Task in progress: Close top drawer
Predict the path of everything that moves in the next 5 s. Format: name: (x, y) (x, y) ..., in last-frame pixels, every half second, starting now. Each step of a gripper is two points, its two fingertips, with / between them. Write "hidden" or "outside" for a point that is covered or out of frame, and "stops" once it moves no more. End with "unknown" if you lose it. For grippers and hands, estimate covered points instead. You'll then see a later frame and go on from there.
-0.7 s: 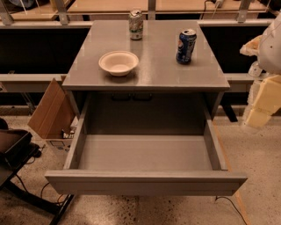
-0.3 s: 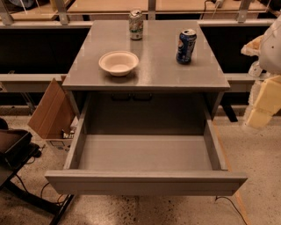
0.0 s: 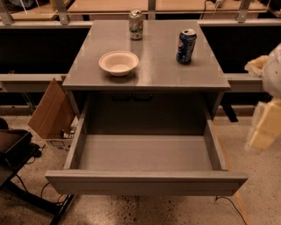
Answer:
grey top drawer: (145, 149) (145, 149) (145, 149) (145, 149) (145, 149) (145, 149) (146, 146) (146, 142) (145, 135) (145, 128) (144, 121)
robot gripper with yellow fingers: (246, 68)/(254, 149) (255, 98)/(265, 185) (257, 122)/(264, 211) (249, 151)/(251, 223) (230, 196)/(228, 223) (215, 203)/(209, 217) (200, 193)/(194, 207) (188, 181)/(182, 196) (184, 167)/(177, 181) (181, 153)/(174, 167) (180, 140)/(173, 153)

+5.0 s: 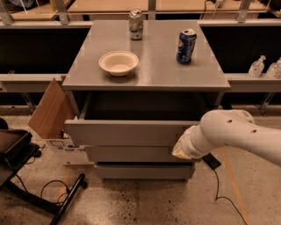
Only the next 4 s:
grey top drawer: (144, 121) (144, 120) (144, 118) (144, 115) stops
robot gripper with yellow fingers: (180, 140)/(173, 153) (178, 132)/(172, 143) (179, 125)/(173, 136) (181, 120)/(175, 130) (182, 118)/(177, 127) (182, 117)/(177, 127) (183, 127)/(177, 139) (192, 134)/(185, 151) (216, 130)/(209, 150)

